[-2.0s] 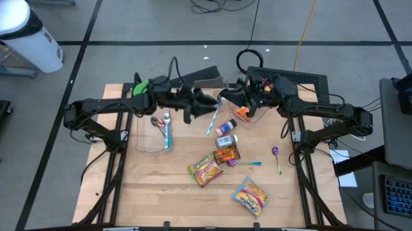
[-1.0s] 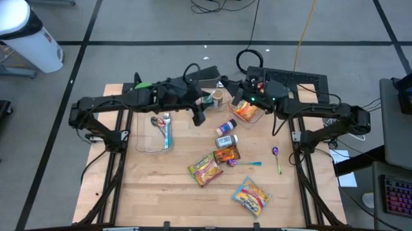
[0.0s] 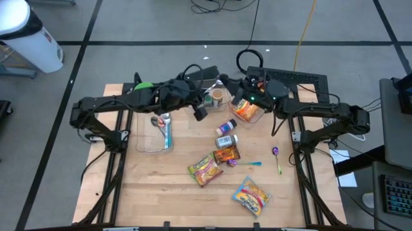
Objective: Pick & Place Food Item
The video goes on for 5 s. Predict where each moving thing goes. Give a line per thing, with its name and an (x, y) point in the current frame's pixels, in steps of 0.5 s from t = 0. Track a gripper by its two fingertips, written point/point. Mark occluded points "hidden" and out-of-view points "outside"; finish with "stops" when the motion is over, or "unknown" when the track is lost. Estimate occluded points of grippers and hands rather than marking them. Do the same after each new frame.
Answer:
silver spoon: (208, 90) (196, 76) (157, 62) (140, 71) (151, 95) (159, 116) (161, 121) (162, 126) (164, 130) stops
robot's left gripper: (209, 93)/(210, 94) (195, 81)/(195, 82) (148, 68)/(149, 69) (146, 84)/(147, 84) (161, 112)/(162, 112) (159, 122)/(160, 122) (161, 129)/(162, 129) (162, 133)/(163, 133) (162, 133)/(163, 133) (164, 135)/(165, 134) (166, 132)/(167, 132)
robot's right gripper: (221, 79)/(221, 79) (244, 59)/(242, 55) (260, 56)/(256, 50) (237, 84)/(234, 78) (227, 109)/(226, 104) (233, 120)/(231, 116) stops

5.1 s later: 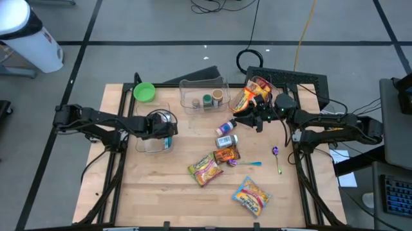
robot's left gripper: (166, 132)/(167, 131) (166, 132)/(167, 132) (164, 133)/(169, 132) (166, 133)/(170, 133) (173, 97)/(174, 98) (201, 93)/(202, 96) (206, 89)/(203, 91) (218, 114)/(219, 120) (209, 136)/(208, 142) (203, 145)/(202, 150) (201, 147)/(200, 153)
robot's right gripper: (234, 119)/(233, 115) (234, 119)/(233, 115) (234, 119)/(233, 115) (234, 119)/(233, 115) (234, 119)/(233, 115) (234, 118)/(233, 116) (233, 110)/(233, 108) (233, 112)/(232, 107) (234, 151)/(232, 144) (251, 184)/(249, 178) (250, 181)/(251, 176)

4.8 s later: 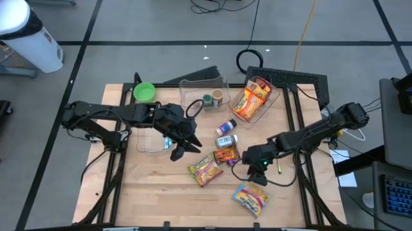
blue and orange snack bag: (251, 196) (251, 196) (251, 197) (252, 199) (254, 201) (256, 201) (254, 200) (230, 168) (226, 155) (227, 149) (229, 142)
robot's left gripper: (202, 147)/(200, 153) (201, 147)/(200, 153) (202, 147)/(200, 153) (201, 148)/(199, 153) (199, 148)/(198, 153) (199, 148)/(198, 154) (199, 149)/(198, 155) (199, 149)/(198, 155) (208, 138)/(207, 144) (212, 126)/(213, 133) (219, 128)/(219, 135)
robot's right gripper: (248, 181)/(248, 175) (248, 182)/(249, 177) (246, 183)/(247, 178) (249, 182)/(250, 178) (254, 187)/(254, 184) (259, 190)/(259, 186) (256, 186)/(256, 186) (238, 164)/(238, 164) (235, 140)/(235, 140) (233, 139)/(233, 139) (233, 142)/(233, 142)

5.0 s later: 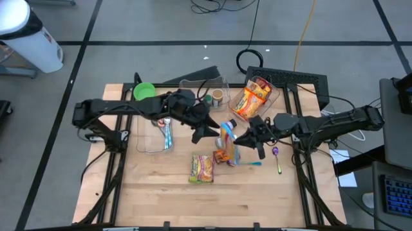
blue and orange snack bag: (229, 142) (230, 144) (231, 146) (232, 148) (232, 150) (225, 139) (225, 131) (225, 128) (225, 122) (225, 118) (226, 117)
robot's left gripper: (219, 128)/(219, 135) (221, 122)/(221, 129) (229, 129)/(228, 135) (228, 134)/(228, 136) (227, 138)/(227, 138) (224, 131)/(224, 131) (226, 120)/(226, 120) (225, 117)/(225, 117) (223, 109)/(223, 109) stops
robot's right gripper: (233, 142)/(233, 142) (236, 145)/(236, 145) (236, 145)/(236, 145) (236, 145)/(236, 145) (236, 142)/(235, 141) (237, 124)/(235, 120) (223, 128)/(223, 122) (224, 118)/(226, 111) (227, 119)/(229, 112) (226, 114)/(228, 108) (224, 114)/(225, 113)

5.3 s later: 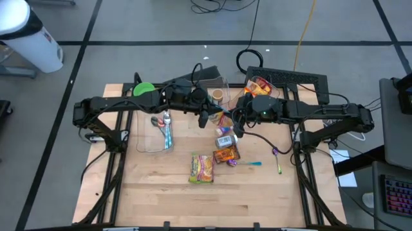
blue and orange snack bag: (226, 117) (232, 111) (238, 106) (242, 102) (243, 104) stops
robot's left gripper: (222, 109)/(222, 110) (222, 99)/(222, 103) (203, 83)/(203, 88) (197, 99)/(194, 106) (199, 101)/(195, 108) (200, 96)/(198, 103) (200, 96)/(198, 103) (200, 97)/(198, 104) (197, 104)/(196, 111) (192, 119)/(192, 126) (196, 139)/(195, 146)
robot's right gripper: (225, 114)/(225, 114) (234, 107)/(234, 107) (246, 99)/(246, 99) (249, 97)/(249, 97) (246, 102)/(246, 102) (243, 103)/(243, 103) (240, 104)/(240, 104) (239, 100)/(243, 98) (245, 84)/(248, 79) (242, 105)/(242, 100) (230, 140)/(230, 133)

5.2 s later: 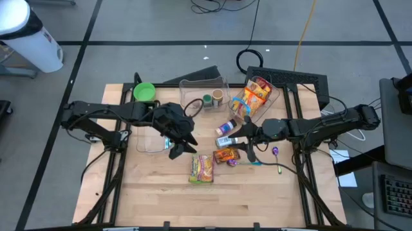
robot's left gripper: (197, 144)/(196, 152) (211, 145)/(210, 152) (215, 140)/(218, 146) (218, 145)/(221, 150) (218, 143)/(221, 149) stops
robot's right gripper: (229, 145)/(228, 138) (234, 153)/(233, 146) (244, 153)/(242, 146) (241, 153)/(238, 146) (247, 157)/(246, 151) (241, 159)/(241, 156) (241, 154)/(243, 151) (238, 152)/(241, 150) (234, 153)/(237, 151) stops

